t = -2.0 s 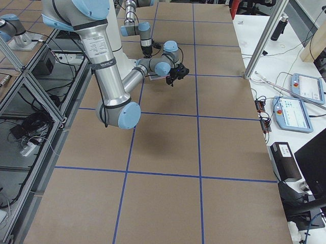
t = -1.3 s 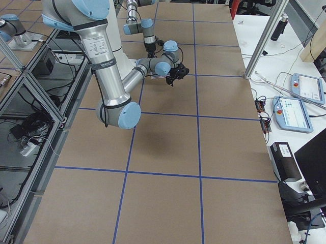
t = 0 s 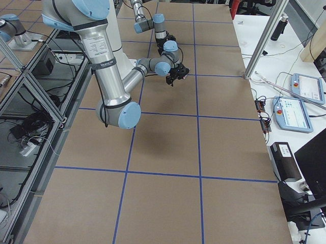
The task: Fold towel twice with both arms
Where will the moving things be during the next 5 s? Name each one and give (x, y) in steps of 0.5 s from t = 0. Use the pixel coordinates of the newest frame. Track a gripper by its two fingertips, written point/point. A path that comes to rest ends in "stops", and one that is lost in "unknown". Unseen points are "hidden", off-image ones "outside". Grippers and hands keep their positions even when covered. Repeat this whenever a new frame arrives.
grey and pink towel: (175, 71) (177, 71) (179, 71) (182, 71) (185, 72) (186, 72) (188, 73) (189, 73) (191, 73) stops
robot's left gripper: (164, 63)/(164, 63) (166, 63)/(167, 63) (173, 64)/(173, 64) (182, 67)/(182, 67) (190, 67)/(190, 67) (194, 67)/(194, 67) (198, 69)/(198, 69) (201, 69)/(201, 69) (202, 64)/(208, 66) (203, 56)/(210, 57) (198, 45)/(205, 46)
robot's right gripper: (182, 79)/(173, 86) (182, 79)/(173, 86) (183, 82)/(174, 89) (185, 88)/(176, 95) (185, 90)/(176, 98) (185, 90)/(176, 98) (185, 91)/(176, 98) (185, 90)/(176, 98) (187, 87)/(178, 94) (194, 83)/(186, 91) (195, 79)/(188, 87)

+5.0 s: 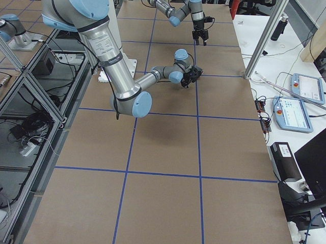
robot's left gripper: (198, 45)/(205, 46) (197, 44)/(204, 44) (197, 44)/(204, 44) (197, 44)/(204, 45) (197, 44)/(204, 45) (197, 45)/(204, 45) (197, 45)/(204, 45) (197, 44)/(204, 45) (197, 45)/(204, 45) (197, 49)/(204, 49) (197, 60)/(203, 60)
robot's right gripper: (195, 79)/(188, 87) (195, 76)/(188, 84) (196, 75)/(192, 80) (197, 75)/(193, 80) (196, 77)/(195, 78) (196, 75)/(196, 75) (194, 73)/(194, 73) (192, 74)/(192, 74) (193, 73)/(191, 75) (195, 74)/(187, 82) (197, 80)/(189, 89)

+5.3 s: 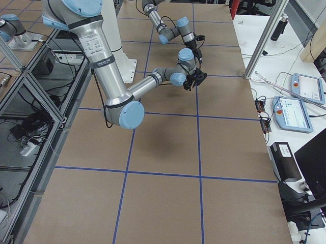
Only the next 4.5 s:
robot's left gripper: (196, 63)/(201, 63) (202, 49)/(207, 49) (200, 26)/(202, 30) (192, 11)/(191, 16) (188, 2)/(186, 6) stops
robot's right gripper: (199, 81)/(190, 90) (203, 88)/(196, 98) (207, 103)/(202, 115) (203, 125)/(203, 139) (198, 138)/(201, 153) (196, 138)/(198, 153) stops

